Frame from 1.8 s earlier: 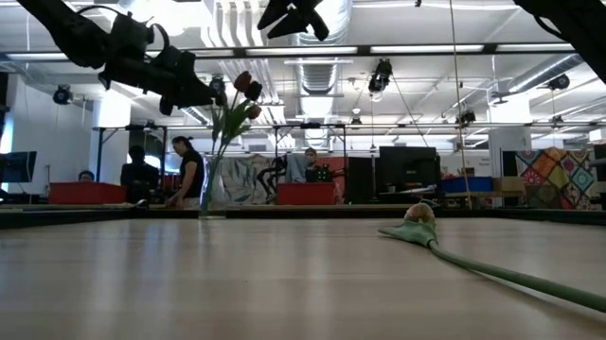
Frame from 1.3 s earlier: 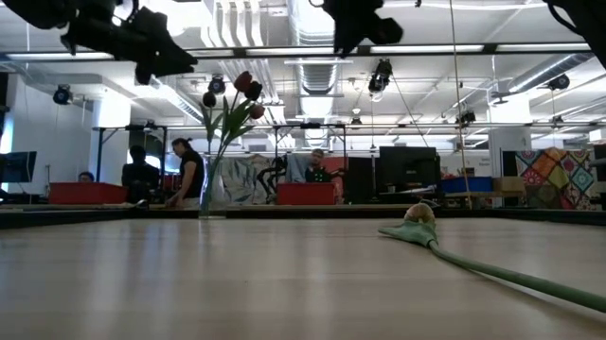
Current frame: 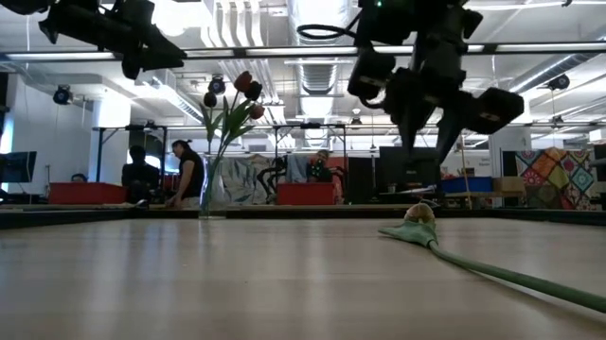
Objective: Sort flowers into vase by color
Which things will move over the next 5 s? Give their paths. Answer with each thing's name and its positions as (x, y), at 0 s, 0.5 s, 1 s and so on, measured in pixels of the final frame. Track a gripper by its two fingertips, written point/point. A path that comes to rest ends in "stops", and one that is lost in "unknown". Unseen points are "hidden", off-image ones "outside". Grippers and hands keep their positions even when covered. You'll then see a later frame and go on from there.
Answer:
pale yellow tulip: (481, 260) (481, 260) (479, 250) (469, 208) hidden hidden hidden hidden hidden hidden hidden
robot's left gripper: (183, 63)/(186, 57) (183, 64)/(186, 58) (183, 67)/(186, 61) (183, 67)/(186, 61) (183, 64)/(186, 58) (184, 52)/(187, 46) (184, 47)/(187, 41) stops
robot's right gripper: (402, 169)/(427, 176) (406, 224)/(434, 228) (402, 249)/(415, 251) (393, 158)/(394, 159) (431, 45)/(431, 45) outside outside outside outside outside outside

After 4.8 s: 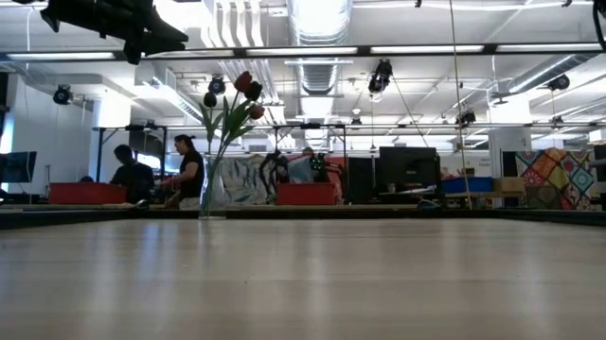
robot's left gripper: (185, 46)/(187, 40) (185, 43)/(188, 37) (182, 37)/(185, 30) (184, 35)/(185, 28) (197, 4)/(196, 1) outside outside outside outside outside (220, 53)/(220, 53)
robot's right gripper: outside outside outside outside outside outside outside outside outside outside (398, 48)/(398, 48)

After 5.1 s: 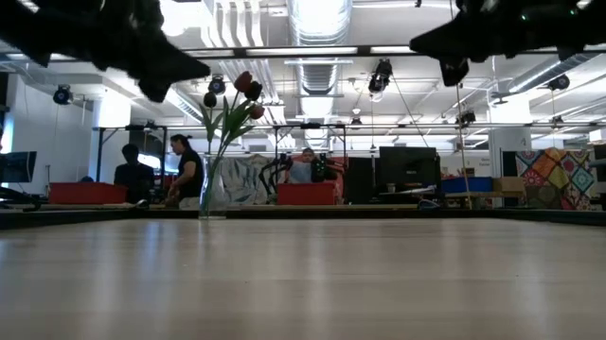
robot's left gripper: (209, 68)/(209, 68) (178, 98)/(178, 98) (155, 104)/(155, 104) (151, 116)/(151, 116) (152, 129)/(152, 129) (152, 136)/(152, 136) stops
robot's right gripper: (402, 55)/(402, 55) (437, 79)/(437, 79) (462, 94)/(462, 94) (461, 110)/(461, 110) (457, 138)/(457, 138) (457, 146)/(457, 146) stops

